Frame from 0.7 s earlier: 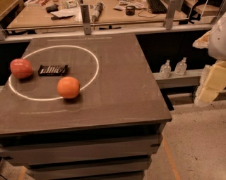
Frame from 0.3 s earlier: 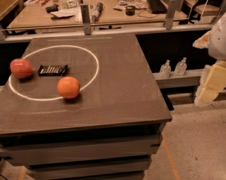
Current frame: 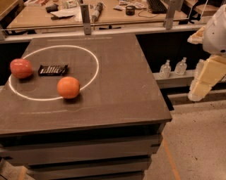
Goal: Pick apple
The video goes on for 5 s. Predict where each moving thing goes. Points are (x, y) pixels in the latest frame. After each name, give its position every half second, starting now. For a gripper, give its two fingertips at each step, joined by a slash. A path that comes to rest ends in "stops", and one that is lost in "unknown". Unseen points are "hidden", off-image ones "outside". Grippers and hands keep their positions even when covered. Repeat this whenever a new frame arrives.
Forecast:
robot gripper: (193, 98)/(189, 41) (168, 80)/(168, 28) (137, 63)/(140, 17) (93, 62)/(100, 18) (79, 62)/(88, 18) (68, 59)/(76, 23) (49, 57)/(58, 26) (30, 58)/(40, 28) (15, 61)/(25, 31) (15, 68)/(25, 38) (17, 74)/(25, 44)

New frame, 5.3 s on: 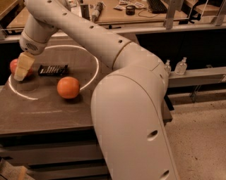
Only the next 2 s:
red apple: (21, 69) (20, 69) (25, 64) (33, 56) (41, 47)
robot gripper: (18, 79)/(25, 49) (14, 76)/(22, 57) (18, 70)/(25, 55) (26, 62)/(33, 47) (34, 54)/(40, 39)

